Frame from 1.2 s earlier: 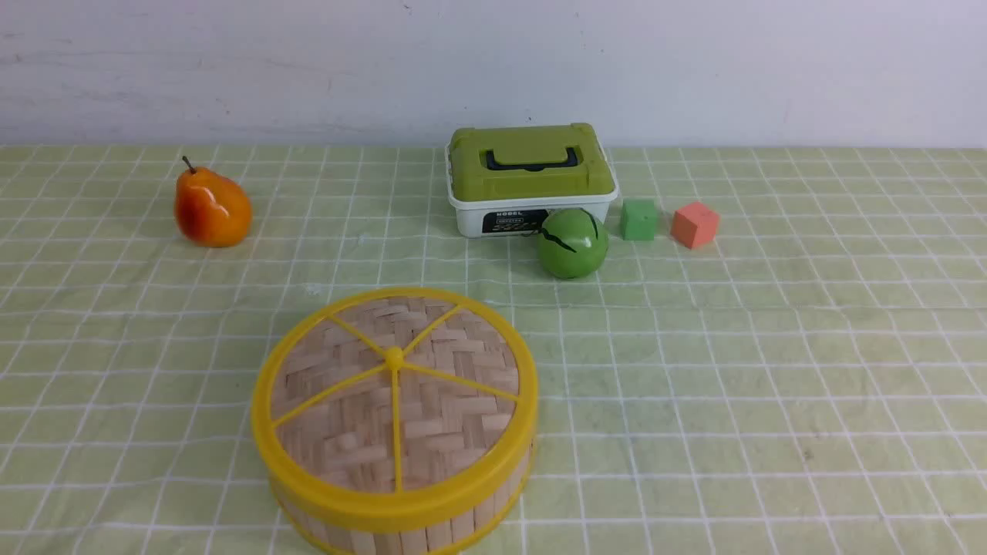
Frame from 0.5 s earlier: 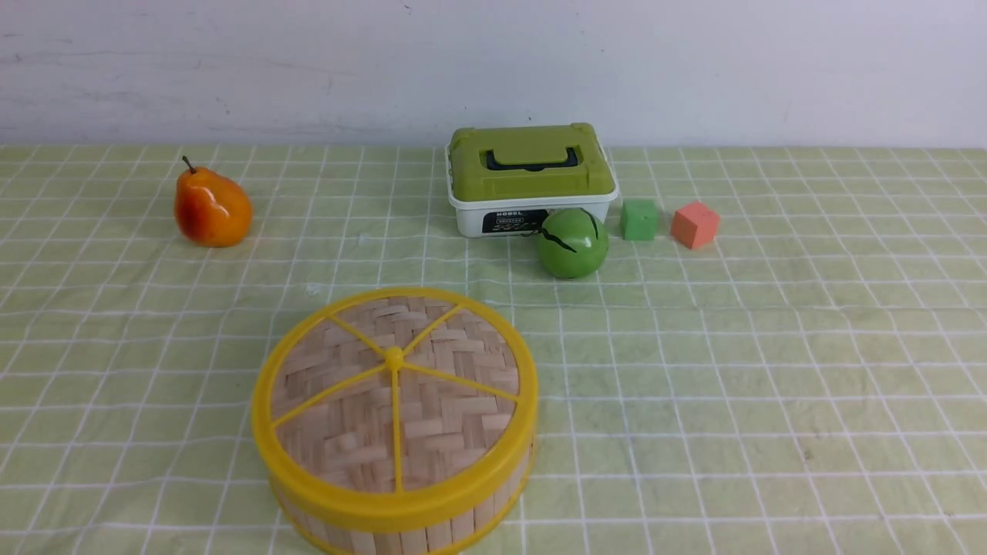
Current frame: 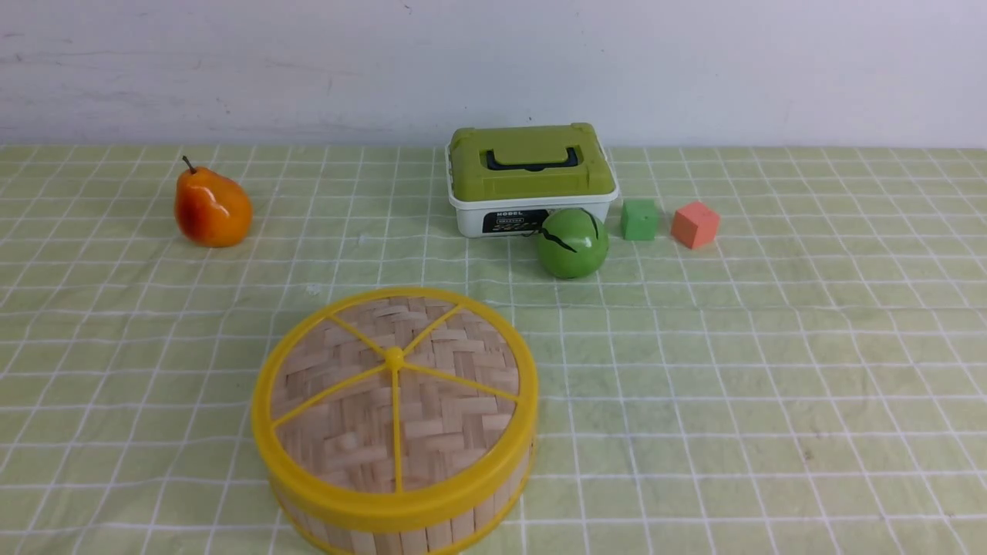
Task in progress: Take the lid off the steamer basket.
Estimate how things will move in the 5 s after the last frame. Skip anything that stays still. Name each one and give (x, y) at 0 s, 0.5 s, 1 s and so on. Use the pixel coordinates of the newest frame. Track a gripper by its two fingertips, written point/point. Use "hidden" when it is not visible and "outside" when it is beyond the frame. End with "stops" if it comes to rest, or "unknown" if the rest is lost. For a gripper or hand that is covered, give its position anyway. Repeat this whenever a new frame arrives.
yellow-rimmed woven bamboo lid: (395, 402) (395, 402) (395, 402) (395, 402) (395, 402) (395, 402) (395, 402) (395, 402) (395, 402) (387, 327) (606, 364)
robot's right gripper: outside outside outside outside outside (830, 287)/(833, 285) (500, 291)/(506, 285) (339, 353)/(392, 316) (362, 376)/(381, 362) (361, 294)/(371, 287) (645, 241)/(656, 235)

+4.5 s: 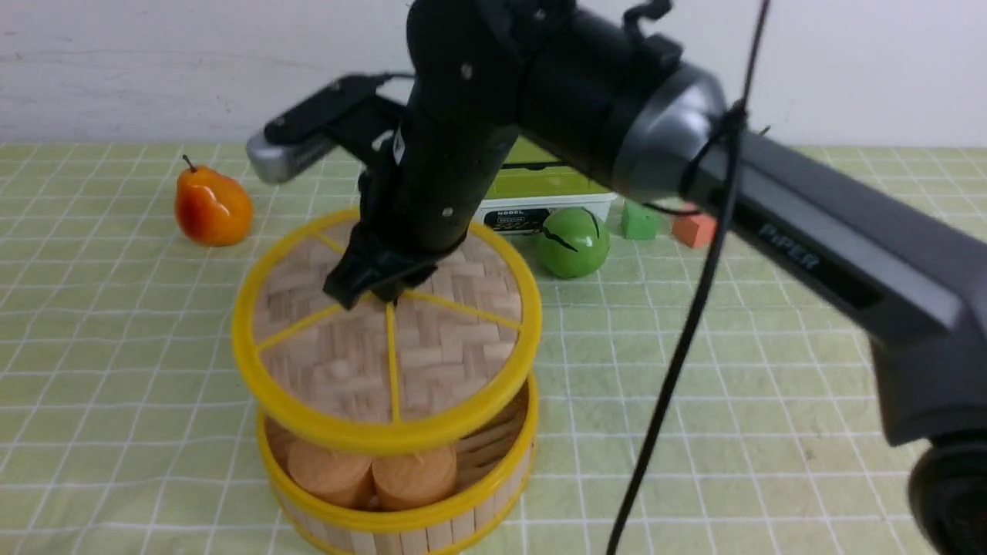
yellow-rimmed woven bamboo lid: (387, 327) (606, 364) (732, 394) (720, 411) (714, 421) stops
robot's right gripper: (361, 294)/(371, 287) (645, 241)/(656, 235) (703, 371)/(713, 369) (711, 297)/(774, 286) (959, 354)/(982, 348) outside outside outside outside stops

